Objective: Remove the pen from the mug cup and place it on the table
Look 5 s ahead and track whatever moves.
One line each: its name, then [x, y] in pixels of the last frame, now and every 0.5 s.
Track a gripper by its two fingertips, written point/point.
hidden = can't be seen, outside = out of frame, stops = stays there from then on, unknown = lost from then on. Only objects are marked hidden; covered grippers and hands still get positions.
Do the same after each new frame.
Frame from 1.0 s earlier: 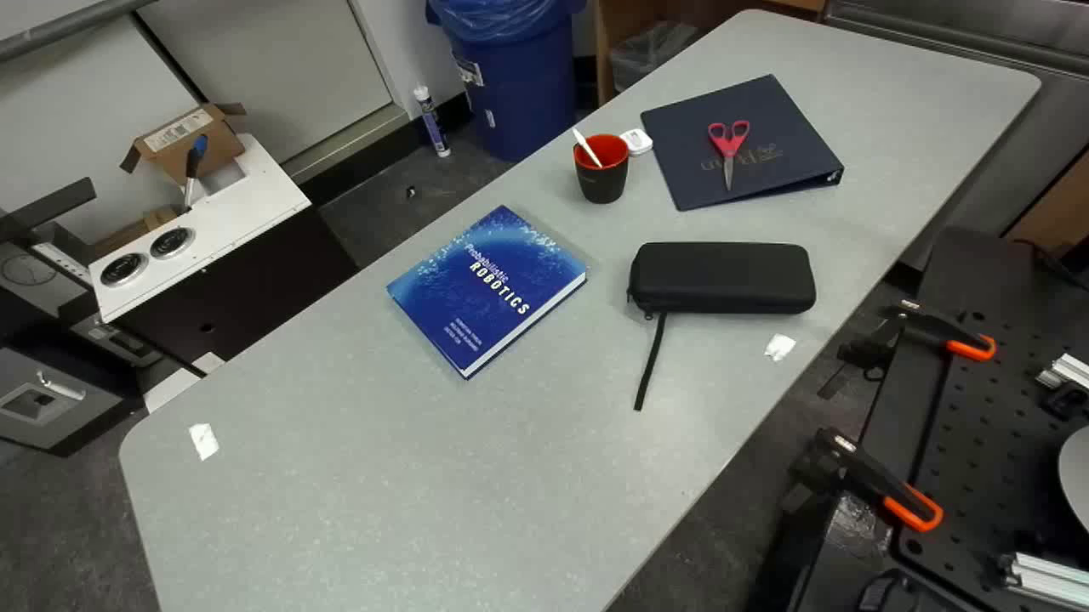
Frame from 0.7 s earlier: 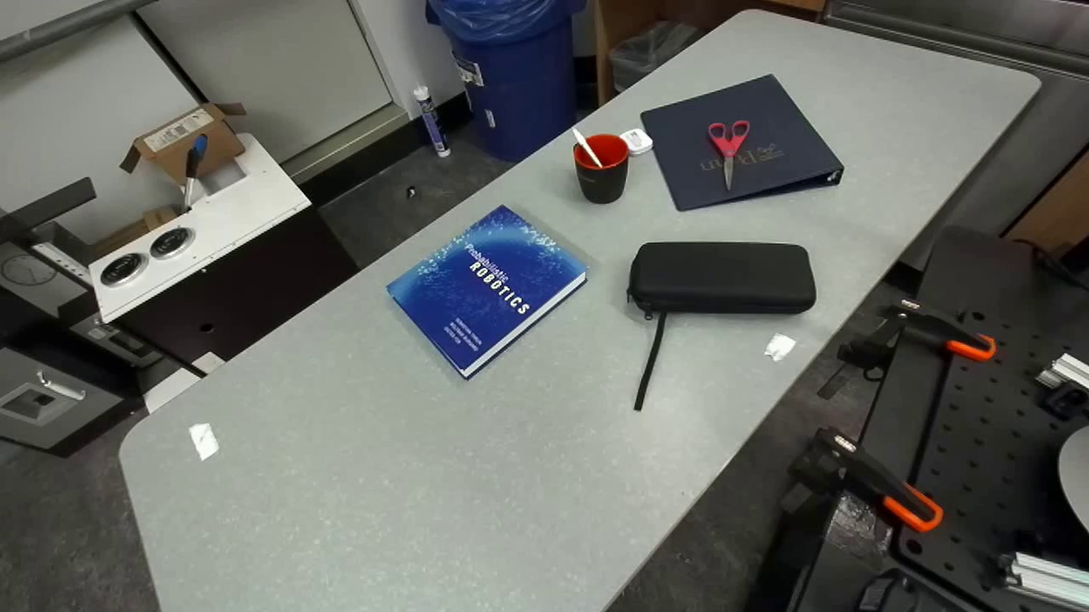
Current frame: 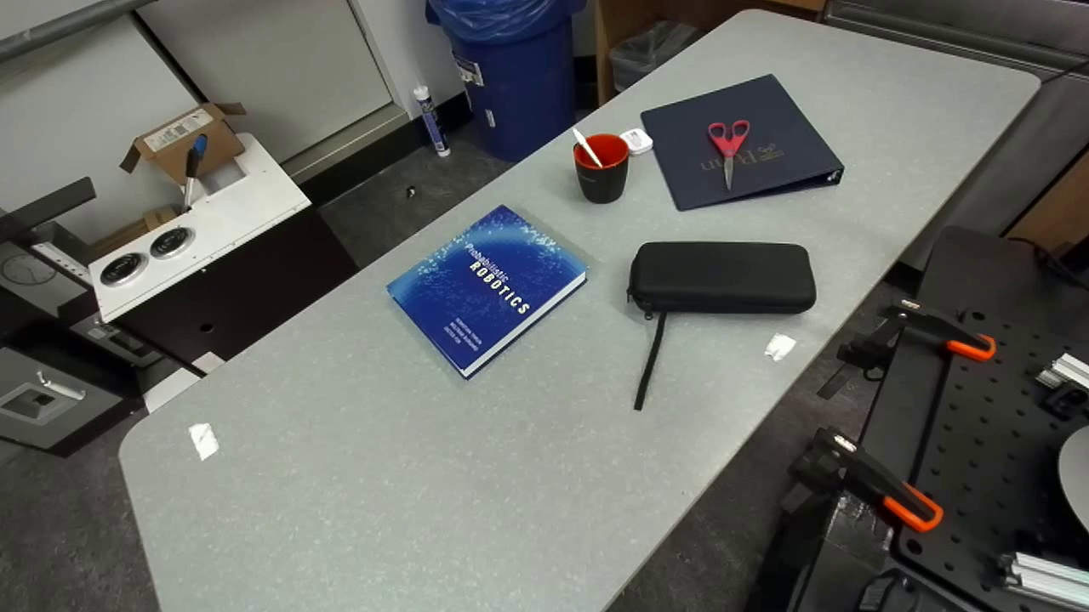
white pen: [596, 160] [596, 160] [596, 160] [596, 160] [596, 160] [596, 160] [596, 160] [596, 160] [597, 154] [597, 128] [603, 128]
black robot gripper: outside outside [624, 56]/[670, 34] [576, 111]/[624, 84] [560, 129]/[607, 100] [556, 139]/[604, 109] [553, 146]/[599, 117] [561, 146]/[588, 128] [569, 133]/[582, 125] [572, 100]/[583, 94] [573, 100]/[584, 93]

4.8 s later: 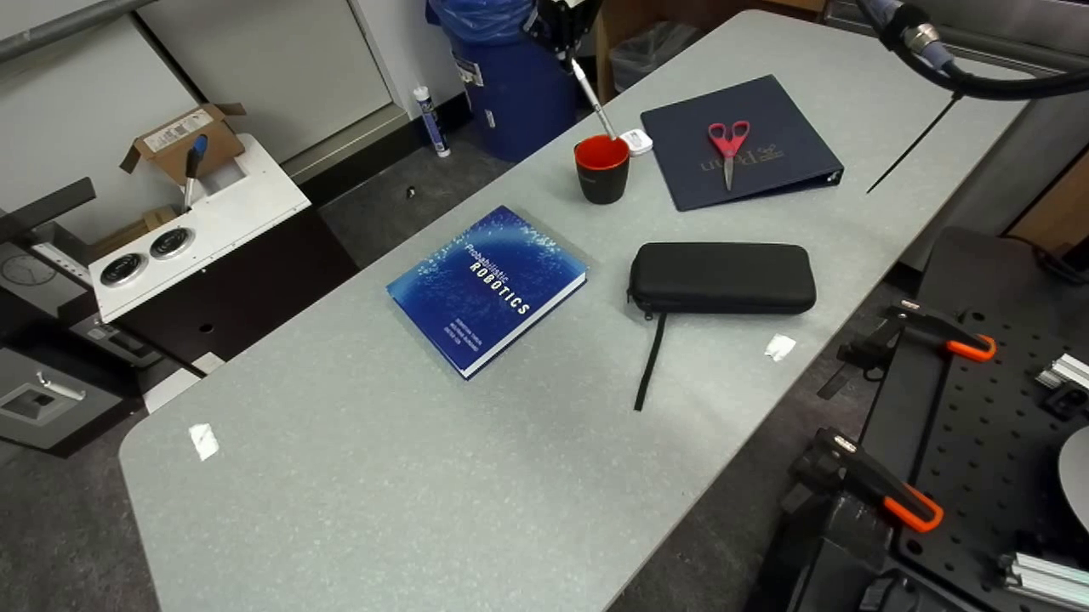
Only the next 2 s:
white pen: [594, 99] [614, 171] [604, 211] stops
black robot gripper: [568, 70]/[578, 63] [580, 144]/[590, 136] [572, 190]/[580, 182] [554, 192]/[577, 165] [538, 194]/[575, 151]

